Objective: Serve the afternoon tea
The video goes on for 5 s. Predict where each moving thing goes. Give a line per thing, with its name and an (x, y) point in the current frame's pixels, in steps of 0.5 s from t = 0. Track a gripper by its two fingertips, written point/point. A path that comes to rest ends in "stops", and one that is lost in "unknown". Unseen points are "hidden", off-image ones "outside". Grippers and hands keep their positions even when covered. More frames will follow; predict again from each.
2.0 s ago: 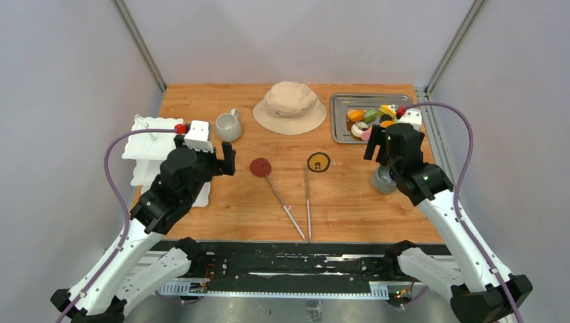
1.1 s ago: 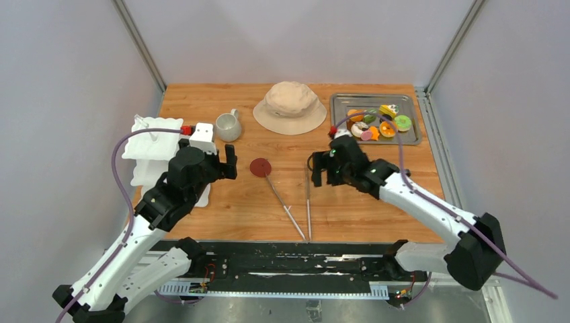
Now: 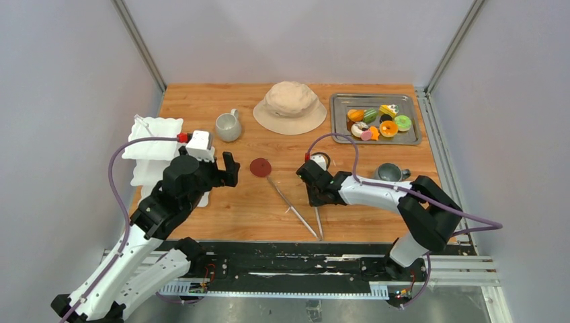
metal serving tongs: (302, 204) (305, 203) (305, 203) (304, 203) (303, 203) (302, 203) (304, 201) (320, 187) (359, 154) (367, 145) (371, 140)
robot's right gripper: (313, 200)/(315, 200) (309, 192)/(326, 185) (312, 206)/(332, 198) (303, 211)/(322, 201) (298, 215)/(317, 204) (295, 210)/(315, 202) (298, 204)/(308, 201) (311, 199)/(314, 198) (357, 149)/(361, 149) (369, 154)/(376, 154) (369, 139)/(376, 140)

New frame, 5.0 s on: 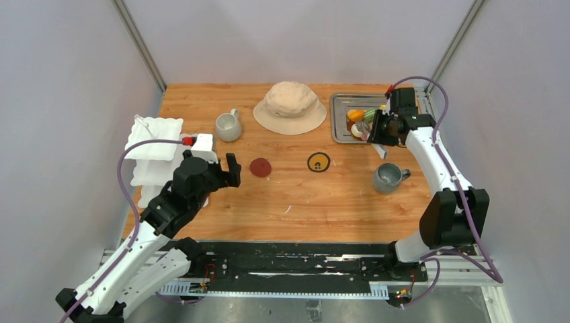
metal serving tongs: (371, 140) (370, 133) (369, 127) (371, 126) (370, 127) (370, 128) (373, 132) (377, 135) stops
robot's left gripper: (212, 163)/(240, 165) (211, 163)/(239, 165) (212, 163)/(239, 165) (212, 163)/(239, 165) (212, 163)/(239, 165) (211, 163)/(239, 165) (208, 154)/(237, 157) (170, 121)/(206, 119) (114, 129)/(148, 115) (137, 126)/(150, 119) (149, 120)/(149, 120)
robot's right gripper: (369, 141)/(376, 142) (369, 130)/(377, 132) (368, 127)/(375, 129) (368, 126)/(376, 130) (368, 126)/(377, 129) (369, 131)/(371, 132) (371, 130)/(374, 131) (375, 137)/(378, 139) stops

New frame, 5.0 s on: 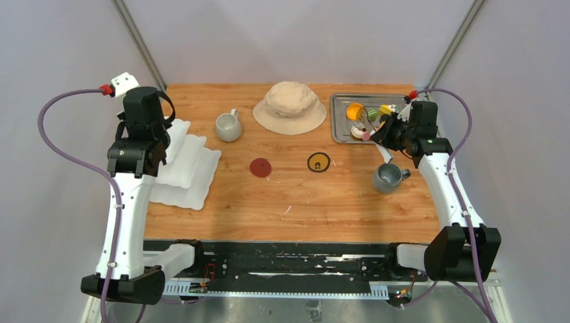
metal serving tongs: (377, 136) (375, 136) (374, 136) (374, 136) (374, 136) (374, 138) (373, 138) (373, 138) (329, 133) (281, 127) (254, 131)
white three-tier stand: (176, 164) (189, 162) (193, 162) (199, 163) (212, 164) (204, 167) stops
round orange pastry: (354, 112) (354, 112) (353, 112) (353, 111) (353, 111) (353, 113) (352, 114) (352, 114) (294, 110) (235, 108) (208, 118)
robot's left gripper: (149, 120)/(149, 120) (166, 121)/(166, 121) (180, 118)/(180, 118) (188, 117)/(188, 117) (189, 119)/(189, 119) (179, 124)/(179, 124) (185, 119)/(185, 119) (186, 124)/(192, 110) (165, 125)/(185, 105) (139, 141)/(169, 125) (124, 150)/(153, 131)
robot's right gripper: (373, 138)/(376, 139) (372, 139)/(375, 140) (371, 139)/(374, 140) (372, 138)/(375, 139) (372, 138)/(375, 139) (372, 140)/(375, 141) (372, 141)/(375, 142) (372, 141)/(375, 142) (339, 137)/(342, 137) (285, 132)/(287, 131) (257, 136)/(259, 134)

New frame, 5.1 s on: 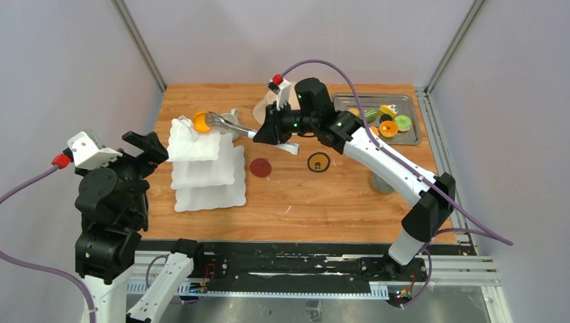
metal serving tongs: (249, 133) (242, 134) (242, 135) (248, 133) (269, 130) (331, 136) (374, 141) (372, 145) (372, 146) (374, 147) (377, 147)
robot's left gripper: (124, 150)/(153, 131) (125, 150)/(154, 131) (128, 150)/(156, 130) (130, 149)/(158, 130) (136, 146)/(165, 129) (171, 134)/(202, 129) (184, 136)/(213, 135) stops
robot's right gripper: (254, 139)/(256, 137) (247, 142)/(249, 140) (246, 142)/(250, 140) (249, 142)/(254, 138) (272, 138)/(278, 133) (356, 135)/(363, 135) (373, 146)/(381, 147) (374, 151)/(383, 152) (369, 154)/(377, 155) (373, 152)/(379, 154) (378, 150)/(383, 151)

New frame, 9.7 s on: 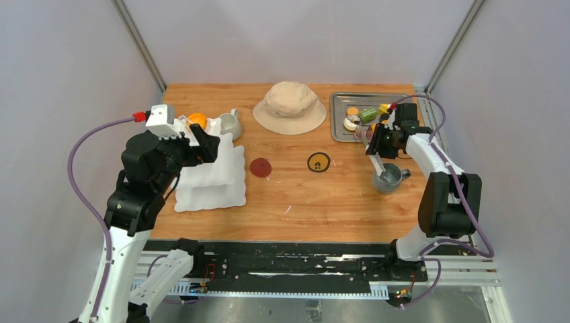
metal serving tongs: (372, 151) (372, 152) (370, 152) (370, 152) (370, 152) (376, 146) (381, 139) (371, 132) (318, 134) (274, 153) (256, 153)
pink macaron: (362, 134) (362, 133) (362, 133) (361, 134) (361, 134) (368, 129) (373, 125) (358, 115) (292, 113) (244, 140) hidden
robot's left gripper: (191, 139)/(219, 137) (190, 139)/(219, 137) (190, 140)/(218, 138) (190, 140)/(218, 138) (190, 140)/(219, 138) (190, 140)/(218, 138) (190, 140)/(218, 138) (186, 140)/(215, 137) (170, 133)/(201, 128) (162, 137)/(194, 130) (160, 138)/(192, 132)
robot's right gripper: (367, 153)/(376, 155) (366, 155)/(376, 156) (365, 155)/(374, 155) (366, 156)/(375, 155) (366, 157)/(374, 156) (373, 148)/(382, 148) (377, 140)/(386, 140) (371, 135)/(379, 136) (317, 133)/(324, 130) (274, 158)/(280, 153) (254, 154)/(259, 148)

